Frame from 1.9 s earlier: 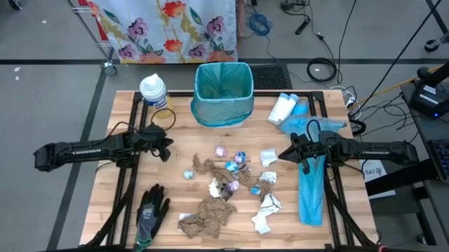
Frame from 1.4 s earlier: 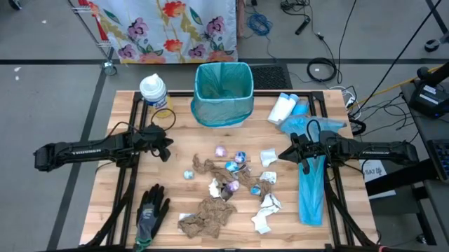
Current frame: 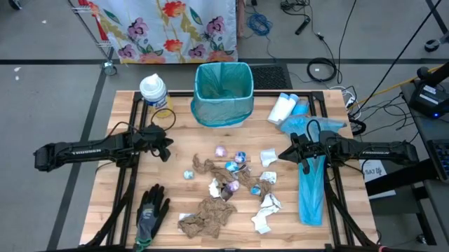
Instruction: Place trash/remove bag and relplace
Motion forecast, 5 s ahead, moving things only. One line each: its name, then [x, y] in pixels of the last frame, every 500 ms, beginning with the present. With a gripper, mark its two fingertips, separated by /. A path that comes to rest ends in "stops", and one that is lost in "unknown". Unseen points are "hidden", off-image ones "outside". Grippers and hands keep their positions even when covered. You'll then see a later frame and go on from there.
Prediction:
purple and blue ball: [240, 157] [240, 157] [240, 157] [240, 157] [240, 157] [240, 157] [240, 157] [240, 157] hidden hidden [225, 120]
robot's right gripper: [278, 157]/[278, 157] [278, 157]/[278, 157] [277, 155]/[277, 155] [277, 151]/[277, 151] [278, 145]/[278, 145] [281, 125]/[281, 125] [264, 140]/[264, 140] [246, 152]/[250, 147] [239, 157]/[242, 151] [238, 157]/[239, 156] [230, 128]/[230, 128]

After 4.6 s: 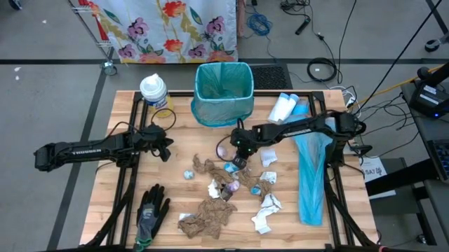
purple and blue ball: hidden [225, 120] [227, 78] [229, 83] hidden hidden [238, 94] [238, 94] [238, 94] hidden hidden
pink ball: [220, 151] [220, 151] [220, 151] [220, 151] [220, 151] hidden hidden hidden hidden [217, 115] [230, 82]
robot's right gripper: [237, 154]/[237, 154] [227, 116]/[227, 116] [230, 73]/[230, 73] [230, 70]/[235, 66] [226, 106]/[229, 101] [219, 143]/[221, 137] [220, 157]/[222, 151] [217, 151]/[218, 149] [217, 151]/[217, 151] [218, 129]/[218, 129] [232, 78]/[232, 78]

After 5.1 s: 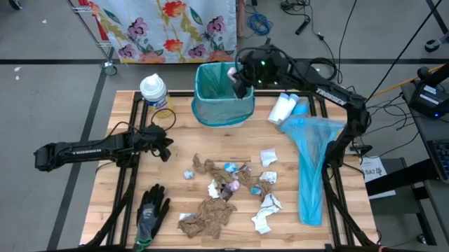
blue and white ball: [230, 167] [230, 167] [230, 167] [230, 167] hidden [230, 167] [231, 168] hidden hidden hidden [227, 89]
robot's left gripper: [173, 142]/[174, 143] [173, 142]/[174, 143] [173, 143]/[174, 144] [176, 147]/[176, 148] [175, 139]/[175, 139] [151, 137]/[151, 137] [144, 142]/[144, 142] [153, 143]/[153, 143] [158, 142]/[158, 142] [169, 141]/[169, 141] [184, 141]/[184, 141]
robot's right gripper: [234, 76]/[234, 75] [231, 80]/[236, 75] [249, 107]/[253, 104] [255, 140]/[261, 137] [231, 164]/[236, 160] [220, 160]/[225, 157] [227, 165]/[232, 162] [229, 167]/[230, 167] [228, 157]/[228, 157] [224, 128]/[224, 128] [230, 79]/[230, 79]

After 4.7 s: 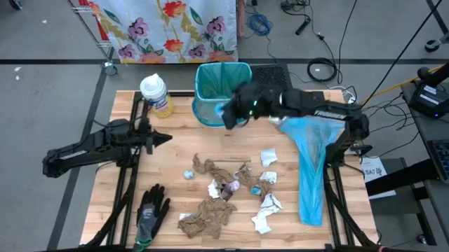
blue and white ball: [221, 110] [231, 76] hidden hidden hidden hidden hidden hidden hidden hidden hidden
pale blue ball: [189, 174] [189, 174] [189, 174] hidden hidden hidden hidden [204, 103] [212, 94] hidden hidden
robot's left gripper: [174, 138]/[174, 138] [187, 143]/[187, 143] [191, 147]/[191, 147] [191, 173]/[192, 173] [188, 174]/[193, 177] [186, 173]/[186, 173] [193, 144]/[193, 144] [204, 102]/[204, 103] [210, 85]/[213, 91] [205, 110]/[207, 116] [204, 153]/[206, 157]
robot's right gripper: [223, 106]/[223, 106] [233, 75]/[234, 75] [235, 78]/[241, 73] [250, 95]/[256, 88] [253, 107]/[258, 99] [266, 125]/[271, 117] [259, 154]/[265, 148] [244, 171]/[249, 168] [245, 172]/[251, 169] [258, 177]/[264, 172] [263, 182]/[267, 176]

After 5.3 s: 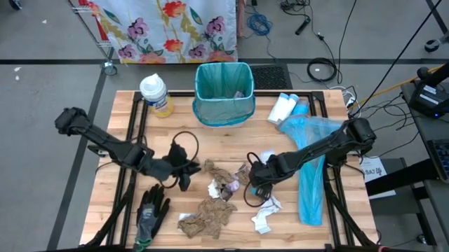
small crumpled brown paper: hidden [268, 192] [267, 192] [266, 191] [264, 191] [262, 164] [256, 124] [234, 75] [221, 81] [219, 94] [219, 94]
robot's left gripper: [200, 165]/[201, 169] [196, 167]/[197, 172] [188, 160]/[188, 165] [186, 162]/[186, 166] [184, 162]/[184, 167] [184, 160]/[184, 164] [185, 151]/[185, 155] [183, 149]/[183, 153] [179, 147]/[179, 150] stops
robot's right gripper: [262, 184]/[265, 178] [260, 181]/[260, 181] [261, 181]/[261, 181] [265, 187]/[273, 182] [264, 187]/[267, 186] [264, 174]/[264, 174] [257, 127]/[257, 127] [234, 73]/[235, 73] [223, 80]/[229, 75] [255, 89]/[261, 85] [264, 136]/[271, 133]

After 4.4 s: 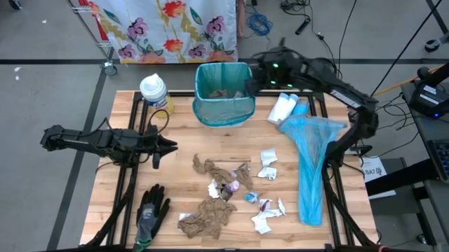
white paper scrap: [268, 157] [268, 157] [268, 157] [268, 157] [269, 156] [268, 144] [245, 108] [223, 73] [235, 95] stops
robot's right gripper: [246, 82]/[253, 78] [266, 127]/[273, 123] [267, 149]/[273, 145] [271, 150]/[273, 143] [271, 154]/[271, 150] [278, 146]/[278, 146] [259, 103]/[259, 103] [231, 75]/[231, 75] [229, 80]/[235, 77] [257, 119]/[263, 117] [264, 166]/[270, 164]

